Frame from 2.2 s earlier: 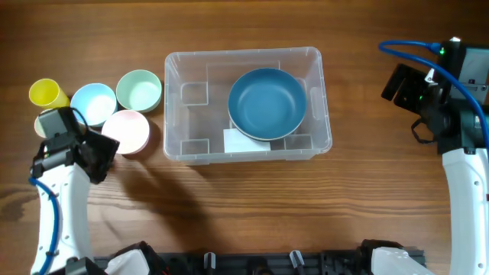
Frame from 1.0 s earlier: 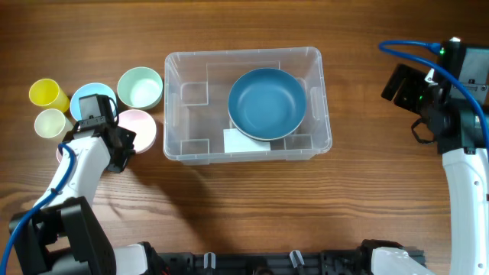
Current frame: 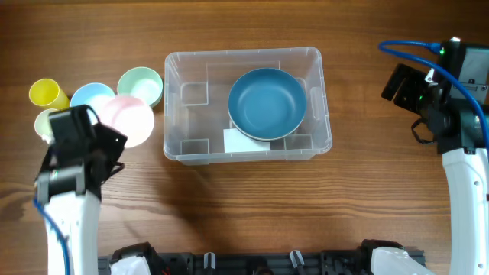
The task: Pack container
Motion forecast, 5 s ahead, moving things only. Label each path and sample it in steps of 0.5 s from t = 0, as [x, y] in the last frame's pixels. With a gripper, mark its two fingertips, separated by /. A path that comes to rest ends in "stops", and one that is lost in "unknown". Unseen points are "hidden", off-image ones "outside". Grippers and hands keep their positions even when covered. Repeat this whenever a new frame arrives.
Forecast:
pink bowl: [127, 121] [175, 86] [206, 65] [214, 69] [219, 76] [215, 80] [209, 90] [205, 95] stops
robot's left gripper: [114, 138]/[114, 138] [153, 95]/[153, 95] [187, 66]/[187, 66] [186, 76]/[186, 76] [201, 91]/[201, 91] [192, 91]/[193, 91] [186, 93]/[194, 87] [175, 91]/[183, 83] [114, 93]/[127, 73] [125, 105]/[136, 81] [136, 112]/[146, 92]

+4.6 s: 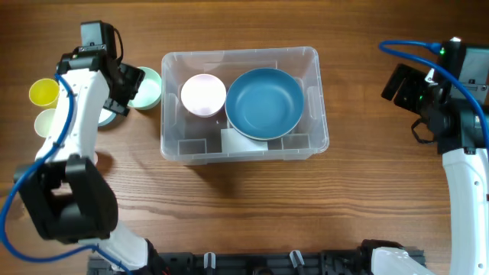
mint green bowl: [140, 89] [140, 89] [141, 88] [146, 84] [132, 54] [165, 46] [200, 62] [209, 77] [202, 95] stops
robot's left gripper: [128, 106]/[138, 83] [138, 113]/[146, 94] [142, 109]/[146, 99] [144, 104]/[144, 104] [132, 83]/[132, 83] [149, 68]/[149, 68] [191, 88]/[191, 88] [193, 96]/[194, 95] [189, 95]/[191, 92] [158, 78]/[162, 70] [101, 110]/[105, 86]

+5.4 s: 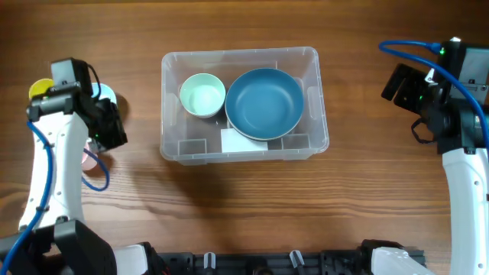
light blue bowl: [94, 105] [94, 105] [94, 105] [94, 104] [94, 103] [95, 102] [96, 100] [94, 81] [92, 58] [120, 34] [163, 41]
robot's left gripper: [122, 140]/[117, 124] [111, 138]/[101, 121] [115, 132]/[105, 116] [108, 126]/[100, 113] [109, 125]/[104, 117] [108, 124]/[104, 117] [106, 121]/[106, 121] [111, 119]/[111, 119] [102, 92]/[102, 92] [99, 51]/[99, 51] [179, 67]/[179, 67]

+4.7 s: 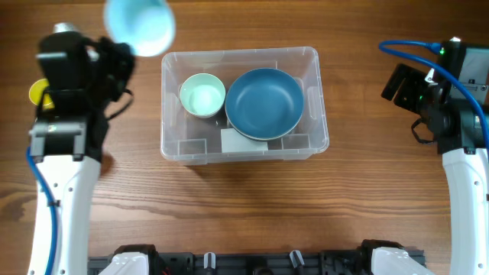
light blue bowl: [140, 24] [178, 52] [208, 78] [205, 91] [202, 95] stops
robot's left gripper: [135, 47]/[135, 47] [188, 74]/[188, 74] [189, 90]/[189, 90] [181, 94]/[192, 87] [152, 98]/[163, 89] [66, 145]/[84, 122] [57, 152]/[73, 133] [77, 147]/[90, 134] [89, 152]/[98, 144] [94, 148]/[94, 148] [106, 121]/[107, 121]

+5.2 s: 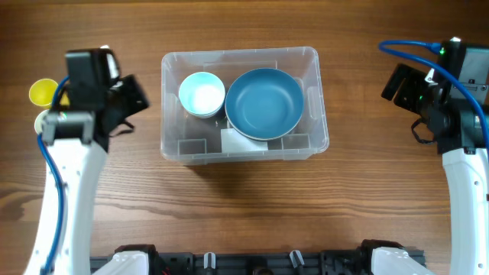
robot's left gripper: [130, 95]/[130, 95] [189, 104]/[190, 104] [206, 120]/[206, 120] [211, 125]/[211, 125] [206, 124]/[208, 124] [208, 124]/[211, 124] [208, 123]/[211, 123] [106, 93]/[117, 87] [10, 145]/[17, 126] [38, 151]/[44, 133] [41, 148]/[46, 132]

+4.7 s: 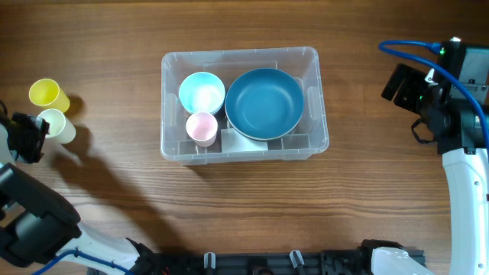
pale green cup: [55, 126] [55, 126] [57, 124] [62, 124] [71, 104] [128, 87] [186, 96] [201, 108] [201, 115] [200, 121] [201, 126]
robot's left gripper: [42, 152]/[48, 135] [40, 144]/[45, 131] [50, 137]/[54, 127] [56, 137]/[56, 136] [72, 130]/[72, 129] [112, 86]/[112, 86] [182, 105]/[182, 105] [187, 114]/[187, 114] [186, 119]/[186, 119] [179, 124]/[189, 122] [144, 109]/[170, 98]

